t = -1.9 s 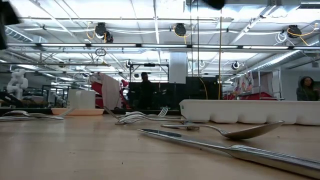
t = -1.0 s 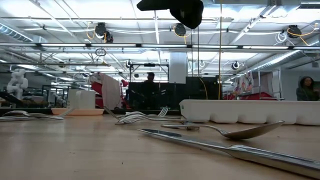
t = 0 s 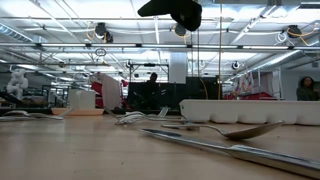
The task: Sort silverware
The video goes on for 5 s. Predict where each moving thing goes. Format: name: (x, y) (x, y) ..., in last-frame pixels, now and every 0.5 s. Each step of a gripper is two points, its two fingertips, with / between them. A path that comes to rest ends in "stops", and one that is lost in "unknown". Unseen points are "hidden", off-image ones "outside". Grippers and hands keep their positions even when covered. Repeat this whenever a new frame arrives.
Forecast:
silver fork: hidden hidden hidden (175, 28) (191, 25) (196, 24) (200, 36) (211, 42) (235, 62) (252, 84) (258, 98)
robot's left gripper: outside outside (59, 63)/(60, 63) (130, 41)/(130, 41) (158, 27)/(158, 27) (161, 26)/(161, 26) (161, 26)/(161, 26) (151, 33)/(153, 29) (142, 35)/(144, 30) (136, 40)/(138, 36) (137, 41)/(139, 37)
robot's right gripper: outside/(140, 13) outside/(143, 14) outside outside outside/(197, 3) (173, 9)/(173, 24) (168, 30)/(168, 31) (180, 38)/(180, 38) (223, 62)/(223, 62) (244, 89)/(244, 89) (252, 99)/(252, 99)

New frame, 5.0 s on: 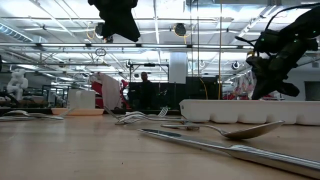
robot's left gripper: (137, 41)/(139, 37) (137, 42)/(139, 38) (137, 43)/(139, 40) (125, 50)/(127, 48) (124, 51)/(126, 49) (124, 51)/(126, 48) (125, 50)/(127, 48) (125, 50)/(126, 48) (125, 50)/(127, 48) (128, 49)/(129, 46) (155, 19)/(156, 13)
robot's right gripper: (252, 99)/(252, 99) (248, 111)/(248, 111) (243, 104)/(248, 107) (260, 58)/(262, 64) outside outside outside outside outside outside (315, 16)/(315, 16)

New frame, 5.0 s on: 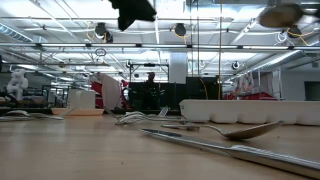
silver spoon: (306, 13) hidden hidden hidden hidden hidden hidden hidden hidden (202, 6) (205, 8)
robot's left gripper: (155, 19)/(156, 13) outside outside outside outside outside outside outside outside outside (171, 5)/(171, 5)
robot's right gripper: (315, 16)/(315, 16) outside outside outside outside outside outside outside outside outside/(188, 9) outside/(202, 5)

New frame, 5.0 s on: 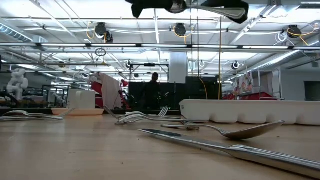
silver spoon: (205, 8) (196, 11) (191, 15) (187, 19) (188, 20) (193, 19) (194, 25) (196, 34) (201, 43) (210, 42) (227, 55)
robot's left gripper: (171, 5)/(171, 5) (162, 8)/(162, 7) (155, 17)/(155, 16) (155, 18)/(154, 18) (155, 18)/(155, 18) (159, 15)/(159, 14) (159, 16)/(159, 16) (159, 22)/(160, 13) (148, 25)/(150, 15) (136, 23)/(137, 13) (135, 27)/(136, 19)
robot's right gripper: outside/(202, 5) (193, 3)/(195, 19) (169, 9)/(170, 22) (164, 10)/(165, 24) (161, 10)/(162, 20) (159, 9)/(160, 18) (162, 16)/(162, 16) (163, 19)/(164, 19) (174, 44)/(174, 44) (189, 33)/(189, 33) (216, 59)/(216, 59)

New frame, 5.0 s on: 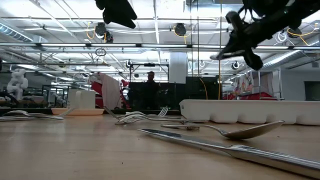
silver spoon: (227, 55) (246, 86) (254, 99) hidden hidden hidden hidden hidden hidden hidden hidden
robot's left gripper: (135, 27)/(136, 19) (133, 29)/(134, 21) (133, 29)/(134, 22) (133, 33)/(135, 27) (133, 34)/(135, 28) (133, 34)/(135, 28) (133, 35)/(134, 29) (111, 39)/(102, 31) (112, 67)/(106, 64) (115, 85)/(101, 93) (120, 107)/(106, 118)
robot's right gripper: (216, 59)/(216, 59) (239, 86)/(239, 86) (250, 103)/(250, 103) (249, 107)/(249, 107) (248, 110)/(248, 110) (246, 106)/(249, 108) (247, 74)/(249, 76) (256, 53)/(256, 57) (242, 68)/(242, 72) (233, 66)/(233, 70) (233, 66)/(233, 70)

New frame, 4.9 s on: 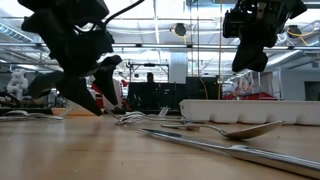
silver fork: (155, 118) (162, 118) (149, 107) (143, 73) (162, 47) (181, 21) (186, 24) (191, 27) (197, 30) (183, 36) (173, 40)
robot's left gripper: (116, 105)/(101, 116) (122, 121)/(121, 122) (114, 106)/(113, 107) (102, 66)/(102, 66) (128, 42)/(128, 42) (136, 31)/(136, 31) (143, 29)/(143, 29) (151, 39)/(151, 39) (151, 39)/(151, 39) (154, 40)/(154, 40) (160, 27)/(155, 37)
robot's right gripper: (233, 66)/(233, 70) (232, 66)/(232, 70) (225, 58)/(225, 62) (212, 29)/(211, 35) (197, 5)/(196, 15) (171, 14)/(170, 30) (168, 18)/(167, 34) (166, 21)/(164, 36) (160, 36)/(159, 50) (160, 40)/(160, 41) (160, 39)/(160, 39)

